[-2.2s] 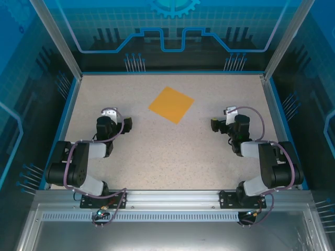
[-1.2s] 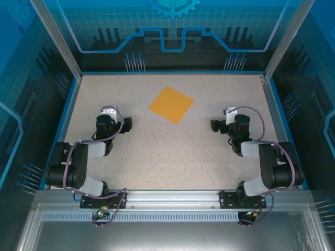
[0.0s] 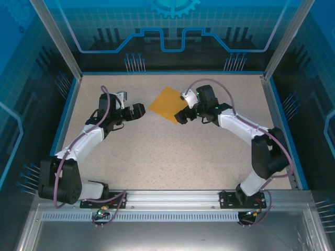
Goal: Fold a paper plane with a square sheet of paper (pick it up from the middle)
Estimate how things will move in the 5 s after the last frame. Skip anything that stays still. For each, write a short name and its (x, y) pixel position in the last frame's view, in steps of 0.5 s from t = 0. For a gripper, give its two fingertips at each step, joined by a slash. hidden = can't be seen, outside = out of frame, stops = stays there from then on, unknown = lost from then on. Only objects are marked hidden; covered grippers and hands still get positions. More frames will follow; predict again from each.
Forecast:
orange square paper sheet: (171, 105) (171, 105) (171, 105) (173, 108) (178, 120) (181, 132) stops
robot's left gripper: (129, 112)/(143, 109) (128, 115)/(143, 111) (128, 116)/(143, 113) (128, 116)/(143, 113) (129, 118)/(143, 114) (129, 120)/(143, 117) (128, 121)/(143, 118) (128, 133)/(142, 127) (129, 135)/(142, 129) stops
robot's right gripper: (177, 115)/(189, 104) (168, 114)/(181, 105) (167, 119)/(180, 111) (167, 120)/(181, 113) (173, 132)/(189, 128) (166, 149)/(184, 146) (170, 142)/(187, 136) (174, 143)/(190, 136) (174, 140)/(190, 134) (174, 140)/(189, 135) (174, 139)/(186, 134)

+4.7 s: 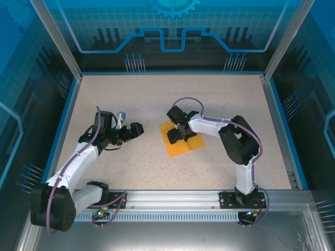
orange square paper sheet: (182, 135) (182, 134) (181, 133) (172, 130) (169, 131) (175, 139) (178, 144) stops
robot's left gripper: (131, 137)/(143, 130) (131, 137)/(143, 131) (131, 137)/(144, 131) (129, 130)/(142, 124) (136, 128)/(148, 122) (153, 130)/(165, 126) (160, 131)/(170, 126) (161, 130)/(170, 126) (166, 131)/(172, 128) (172, 139)/(175, 137) (171, 143)/(174, 143)
robot's right gripper: (174, 140)/(188, 135) (175, 138)/(184, 134) (176, 135)/(181, 133) (165, 124)/(169, 124) (169, 135)/(172, 136) (177, 141)/(179, 141) (179, 145)/(183, 145) stops

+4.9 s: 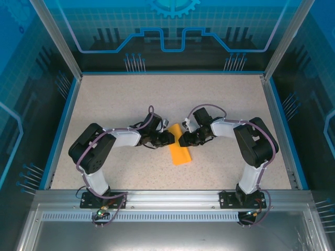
robot's left gripper: (172, 143)/(175, 142) (171, 145)/(173, 144) (171, 145)/(173, 144) (172, 142)/(175, 142) (169, 133)/(174, 132) (163, 132)/(169, 131) (163, 133)/(169, 132) (163, 135)/(168, 133) stops
robot's right gripper: (179, 146)/(183, 145) (178, 144)/(183, 144) (176, 136)/(182, 136) (179, 138)/(184, 137) stops

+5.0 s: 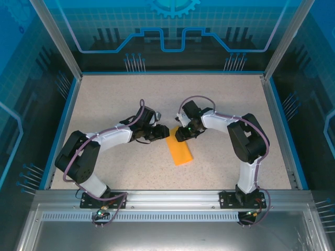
robot's left gripper: (163, 136)/(168, 135) (166, 139)/(171, 137) (169, 142)/(172, 141) (169, 143)/(172, 142) stops
robot's right gripper: (178, 140)/(184, 138) (178, 140)/(184, 138) (178, 140)/(184, 138) (178, 140)/(184, 138) (178, 140)/(184, 138) (178, 140)/(184, 138) (179, 133)/(185, 131) (177, 136)/(178, 136) (179, 138)/(180, 138) (179, 137)/(180, 137) (178, 134)/(179, 134)

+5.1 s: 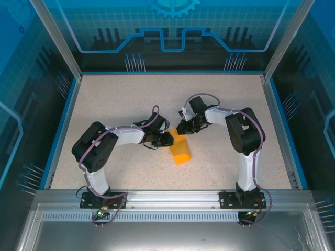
robot's right gripper: (178, 134)/(179, 134) (177, 131)/(179, 131) (177, 129)/(178, 129) (177, 124)/(179, 125) (179, 122)/(181, 122) (181, 137)/(182, 137) (183, 141)/(185, 140) (181, 145)/(183, 145) (183, 149)/(185, 148) (186, 152)/(188, 152) (183, 158)/(185, 157)

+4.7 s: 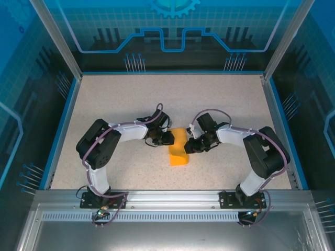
robot's right gripper: (185, 152)/(187, 152) (183, 159)/(185, 159) (184, 163)/(187, 163) (188, 168)/(190, 167) (180, 149)/(182, 149) (182, 156)/(184, 156) (186, 168)/(188, 168) (179, 146)/(182, 147) (183, 145)/(185, 145) (178, 134)/(180, 134) (180, 133)/(182, 134)

